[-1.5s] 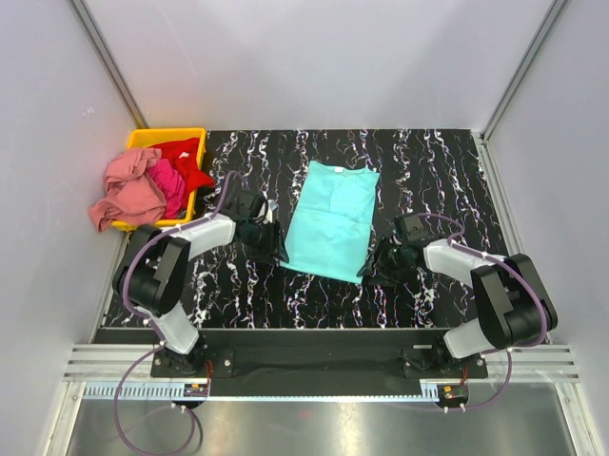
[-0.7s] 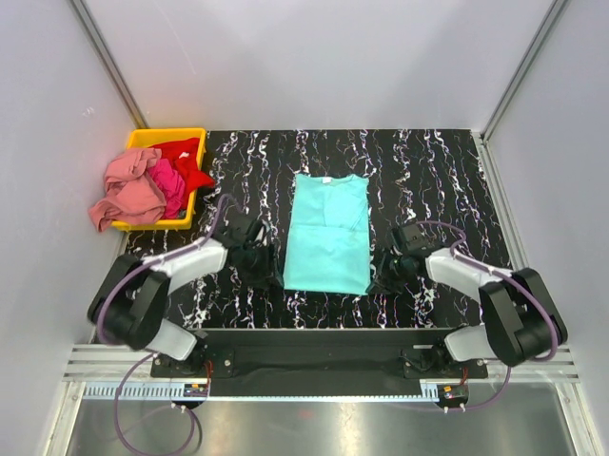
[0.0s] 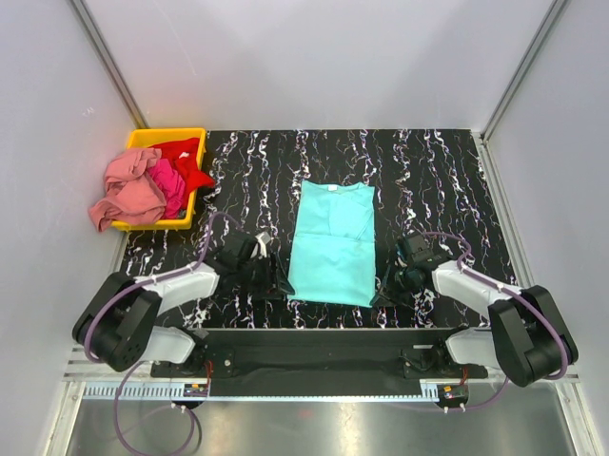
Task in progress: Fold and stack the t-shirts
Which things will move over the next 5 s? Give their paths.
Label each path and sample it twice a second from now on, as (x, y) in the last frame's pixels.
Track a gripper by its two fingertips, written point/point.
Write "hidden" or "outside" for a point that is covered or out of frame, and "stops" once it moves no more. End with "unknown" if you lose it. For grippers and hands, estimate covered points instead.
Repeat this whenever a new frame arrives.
turquoise t-shirt: (334, 245) (333, 247) (332, 249) (331, 251) (333, 256) (336, 262) (334, 249) (333, 239) (336, 227) (337, 216) (340, 202)
robot's left gripper: (281, 296)/(294, 292) (291, 295)/(291, 295) (289, 299)/(289, 299) (288, 293)/(288, 293) (293, 306)/(293, 306) (299, 289)/(299, 289) (296, 257)/(296, 257) (294, 230)/(294, 230) (301, 207)/(301, 207) (306, 187)/(306, 187) (322, 143)/(325, 139)
robot's right gripper: (372, 304)/(372, 304) (373, 304)/(373, 304) (374, 305)/(374, 305) (377, 302)/(377, 302) (382, 309)/(382, 309) (385, 290)/(385, 290) (378, 260)/(378, 260) (374, 233)/(374, 233) (379, 216)/(379, 216) (379, 208)/(379, 208) (382, 179)/(384, 181)

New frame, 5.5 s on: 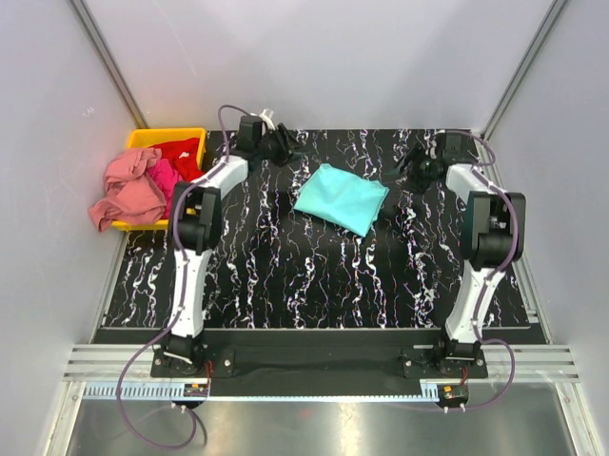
turquoise t-shirt: (341, 199) (341, 199) (343, 199) (333, 234) (328, 254) (328, 254) (329, 252) (329, 244) (325, 233) (325, 226) (325, 226)
robot's left gripper: (301, 156)/(308, 150) (291, 195)/(300, 192) (304, 202)/(304, 202) (293, 258)/(295, 257) (282, 220)/(296, 217) (292, 232)/(304, 233) (298, 224)/(304, 225) (308, 214)/(308, 214) (302, 203)/(302, 203) (294, 200)/(302, 195) (285, 214)/(295, 210)
robot's right gripper: (387, 173)/(401, 186) (369, 209)/(384, 221) (370, 217)/(373, 219) (368, 251)/(370, 252) (363, 235)/(376, 241) (362, 236)/(375, 240) (368, 237)/(370, 237) (365, 222)/(366, 223) (364, 216)/(365, 217) (359, 208)/(369, 212) (361, 226)/(373, 232)

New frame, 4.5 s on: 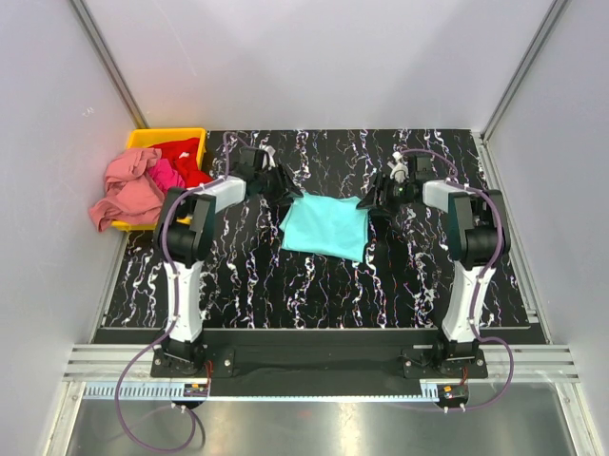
robot's left gripper: (294, 200)/(302, 195) (284, 217)/(295, 213) (284, 221)/(295, 219) (285, 209)/(296, 206) (318, 200)/(328, 198) (321, 208)/(330, 205) stops
robot's right gripper: (359, 207)/(369, 213) (361, 228)/(373, 234) (357, 225)/(367, 230) (356, 227)/(366, 233) (357, 229)/(368, 236) (356, 229)/(365, 236) (355, 233)/(362, 239) (349, 241)/(353, 246) (352, 255)/(352, 255) (345, 247)/(352, 256) (343, 252)/(345, 255)

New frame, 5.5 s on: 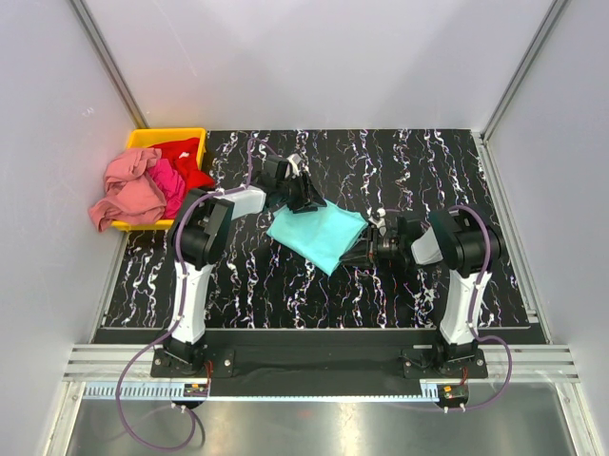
turquoise t-shirt: (317, 233) (318, 233) (326, 231) (332, 230) (333, 230) (334, 230) stops
robot's left gripper: (316, 207)/(325, 203) (316, 208)/(325, 203) (287, 185)/(300, 179) (284, 215)/(294, 210) (292, 219)/(301, 215) (294, 227)/(303, 224) (291, 228)/(302, 226) (289, 227)/(301, 226) (295, 231)/(305, 230) (294, 238)/(304, 237) (292, 243)/(303, 241)
robot's right gripper: (342, 260)/(343, 263) (344, 262)/(344, 262) (368, 253)/(371, 256) (376, 228)/(386, 235) (350, 219)/(361, 225) (347, 216)/(358, 222) (335, 220)/(349, 226) (339, 229)/(358, 236) (355, 237)/(378, 245) (365, 251)/(386, 260) (362, 253)/(376, 258)

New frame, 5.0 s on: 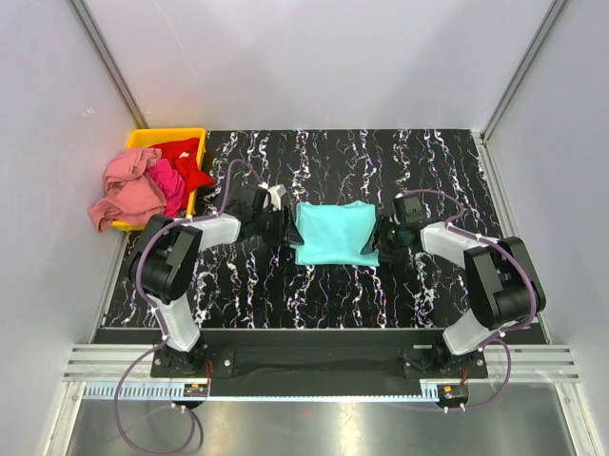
robot's left gripper: (292, 243)/(303, 241) (299, 245)/(304, 243) (296, 249)/(305, 245) (296, 253)/(298, 252) (279, 248)/(291, 242) (296, 260)/(306, 256) (293, 257)/(304, 253) (295, 256)/(306, 251) (288, 227)/(305, 223) (253, 215)/(279, 221) (241, 237)/(268, 248)
robot's right gripper: (362, 253)/(376, 258) (362, 255)/(373, 260) (363, 256)/(372, 260) (364, 261)/(370, 264) (366, 260)/(379, 267) (366, 261)/(368, 262) (372, 260)/(375, 261) (372, 270)/(375, 272) (376, 244)/(391, 251) (370, 212)/(396, 220) (362, 226)/(378, 232)

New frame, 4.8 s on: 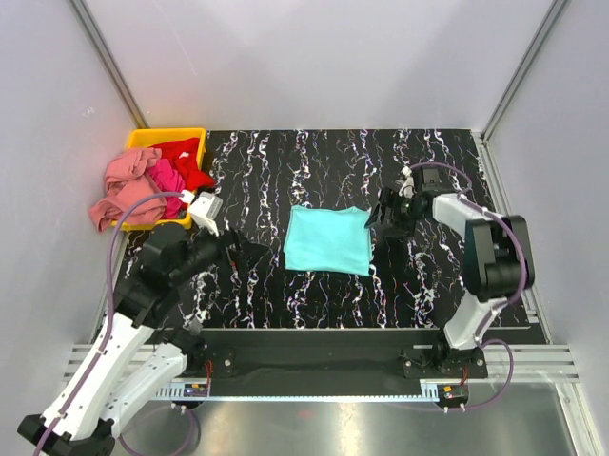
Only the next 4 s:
turquoise t-shirt: (328, 240) (334, 236) (345, 226) (379, 202) (412, 178) (444, 155) stops
robot's left gripper: (241, 237)/(267, 246) (242, 235)/(269, 247) (242, 233)/(269, 246) (242, 236)/(268, 248) (247, 239)/(273, 250) (252, 236)/(278, 245) (243, 222)/(270, 232) (227, 196)/(257, 198) (226, 220)/(253, 228)
robot's right gripper: (367, 226)/(386, 234) (361, 225)/(369, 228) (377, 209)/(377, 209) (439, 173)/(439, 173) (459, 150)/(459, 150) (472, 140)/(478, 139) (457, 139)/(486, 142) (425, 161)/(456, 174) (411, 205)/(437, 218)

